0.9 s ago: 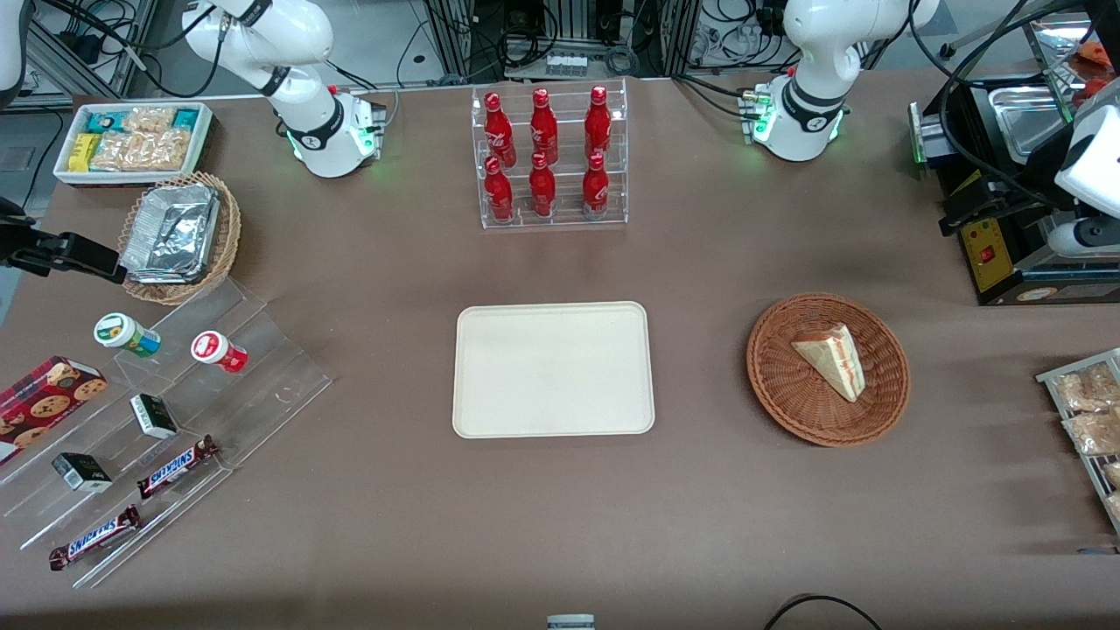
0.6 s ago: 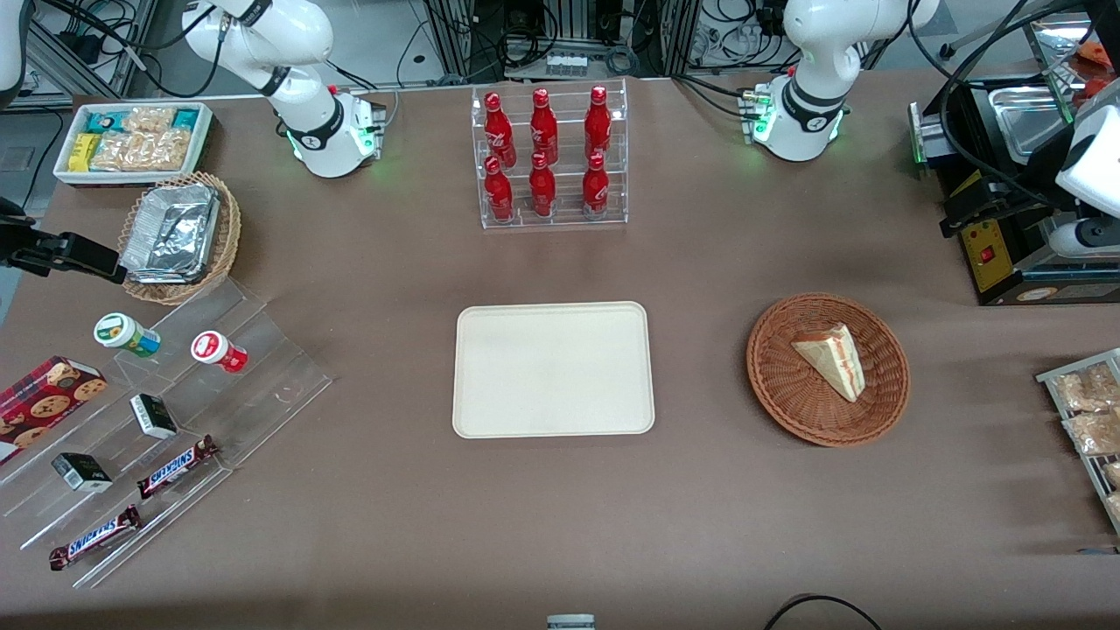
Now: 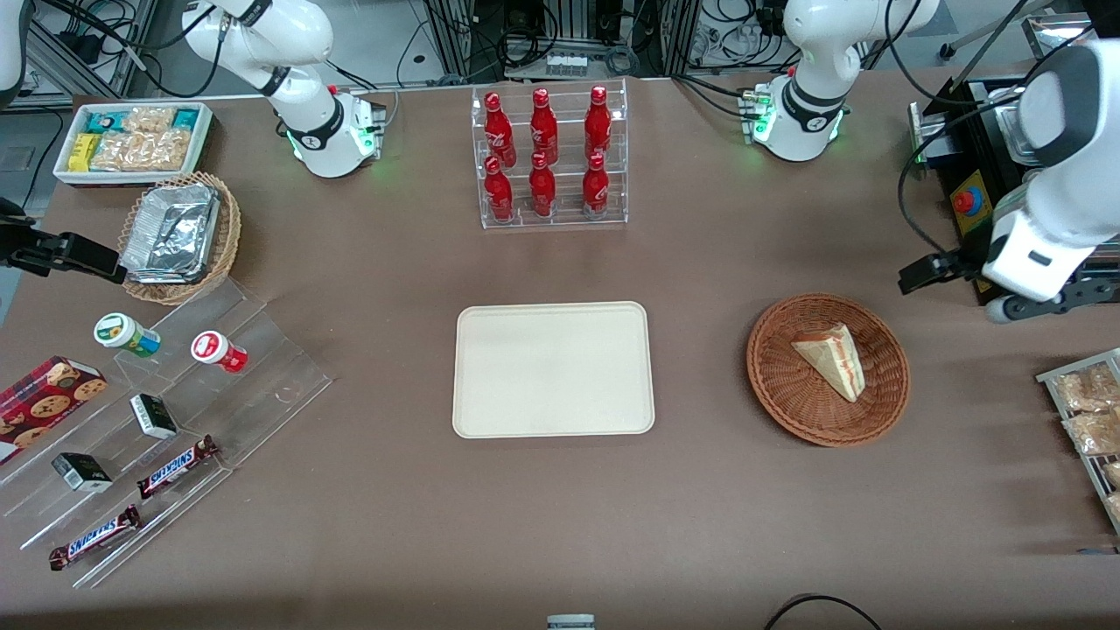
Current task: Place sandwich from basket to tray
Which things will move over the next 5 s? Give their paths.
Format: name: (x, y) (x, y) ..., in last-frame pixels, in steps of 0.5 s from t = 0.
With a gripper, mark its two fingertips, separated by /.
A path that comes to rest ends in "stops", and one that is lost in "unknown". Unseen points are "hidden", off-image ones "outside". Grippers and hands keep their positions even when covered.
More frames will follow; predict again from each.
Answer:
triangular sandwich: (833, 359) (833, 359) (833, 359) (833, 359) (833, 359) (833, 359) (802, 361) (769, 363) (726, 364) (664, 363) (602, 362)
gripper: (906, 287)/(964, 273) (870, 317)/(916, 291) (838, 346)/(877, 316) (824, 359)/(858, 328) (829, 354)/(849, 333) (835, 346)/(840, 340) (846, 345)/(851, 340) (809, 336)/(816, 332) (690, 324)/(698, 322) (610, 336)/(617, 335) (601, 342)/(608, 341)

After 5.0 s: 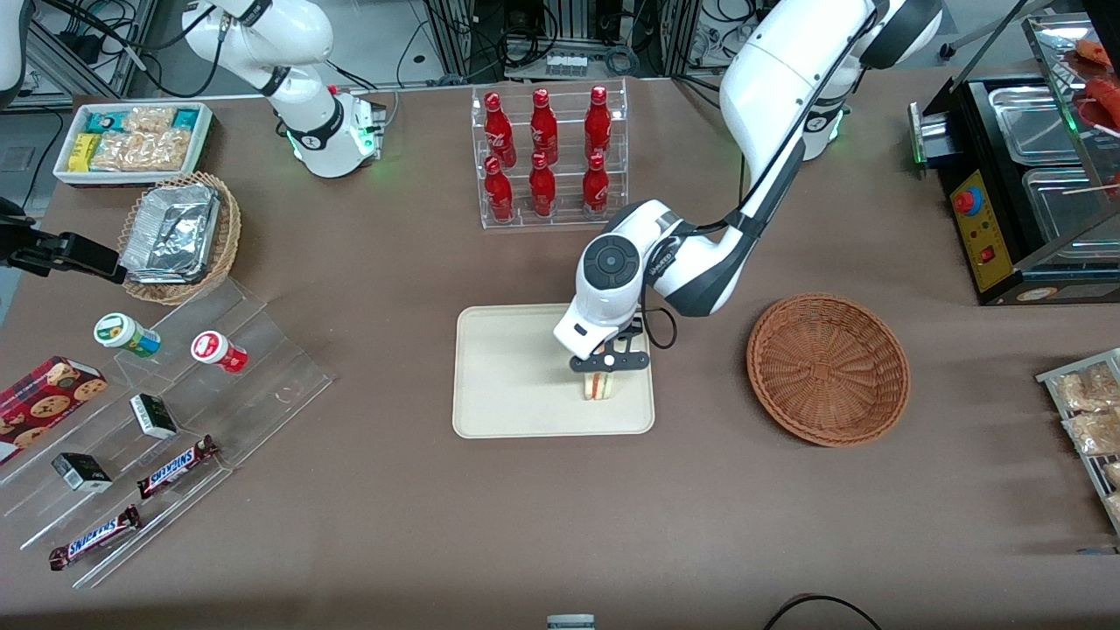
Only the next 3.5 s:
gripper: (601, 342)/(608, 341) (590, 344)/(616, 342) (572, 348)/(621, 345) (599, 351)/(651, 344) (674, 375)/(726, 358) (770, 378)/(824, 359) (842, 342)/(904, 328) (906, 279)/(976, 268)

